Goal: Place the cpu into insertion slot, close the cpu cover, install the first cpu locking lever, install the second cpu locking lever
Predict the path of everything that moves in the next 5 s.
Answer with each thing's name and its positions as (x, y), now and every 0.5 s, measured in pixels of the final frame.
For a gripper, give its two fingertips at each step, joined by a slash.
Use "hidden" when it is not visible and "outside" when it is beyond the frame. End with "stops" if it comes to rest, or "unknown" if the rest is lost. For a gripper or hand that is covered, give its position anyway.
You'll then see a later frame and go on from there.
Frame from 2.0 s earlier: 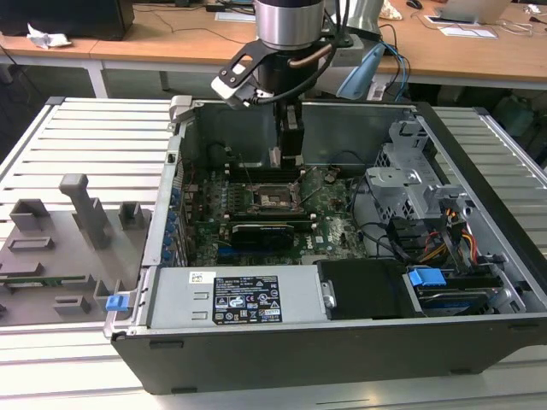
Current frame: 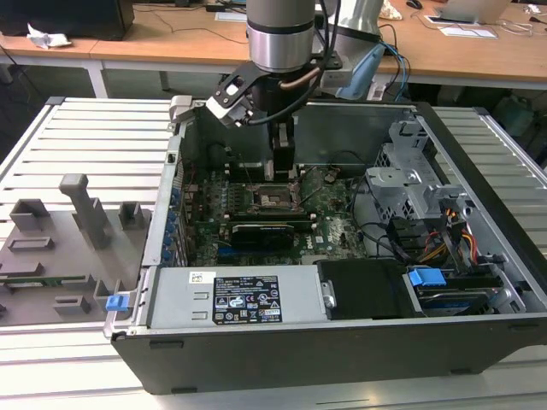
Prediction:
silver square CPU chip: (280, 170) (280, 173) (280, 176) (279, 179) (279, 184) (278, 187) (278, 189) (277, 192) stops
gripper: (281, 183)/(279, 164) (281, 187)/(278, 169) (281, 189)/(278, 171) (281, 192)/(277, 174) (280, 196)/(277, 178) (279, 199)/(276, 182) (279, 201)/(276, 184) (278, 203)/(276, 186) stops

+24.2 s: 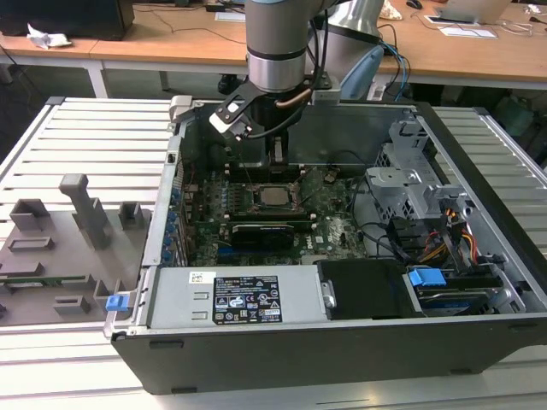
gripper: (276, 182)/(276, 181) (277, 181)/(277, 181) (277, 180)/(277, 179) (277, 179)/(277, 179) (277, 178)/(277, 178) (277, 177)/(277, 176) (277, 174)/(277, 174) (277, 170)/(277, 170) (278, 169)/(277, 169) (282, 169)/(281, 169) (286, 169)/(286, 169)

